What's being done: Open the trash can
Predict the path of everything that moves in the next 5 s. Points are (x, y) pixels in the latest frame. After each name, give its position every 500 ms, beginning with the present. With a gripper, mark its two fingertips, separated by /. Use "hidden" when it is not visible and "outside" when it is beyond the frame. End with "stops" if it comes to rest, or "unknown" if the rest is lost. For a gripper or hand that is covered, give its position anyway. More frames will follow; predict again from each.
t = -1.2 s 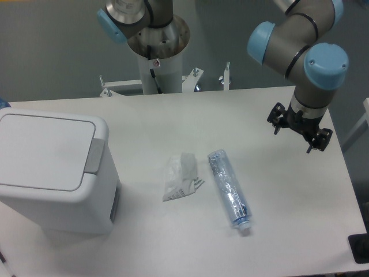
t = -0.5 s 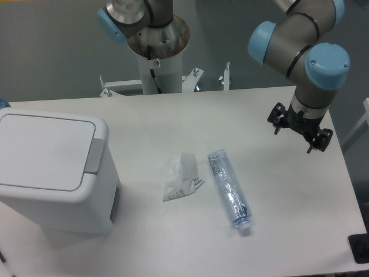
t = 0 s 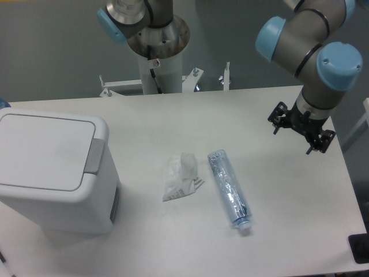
white trash can lid: (45, 152) (45, 152) (45, 152) (45, 152) (45, 152) (45, 152) (45, 152) (45, 152) (45, 152) (45, 152) (32, 145)
gripper: (307, 151)/(276, 133) (295, 148)/(261, 133) (267, 161)/(229, 153) (240, 169)/(199, 163) (199, 172)/(156, 168) (169, 174)/(123, 168) (144, 172)/(99, 164) (143, 173)/(99, 165) (140, 174)/(96, 166) stops

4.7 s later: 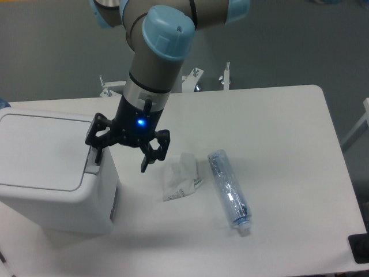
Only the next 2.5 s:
white trash can lid: (45, 152) (25, 142) (5, 132) stops
gripper: (139, 175)/(96, 167) (139, 177)/(96, 169) (139, 177)/(96, 169) (174, 178)/(130, 170) (239, 178)/(198, 174) (276, 176)/(238, 169)

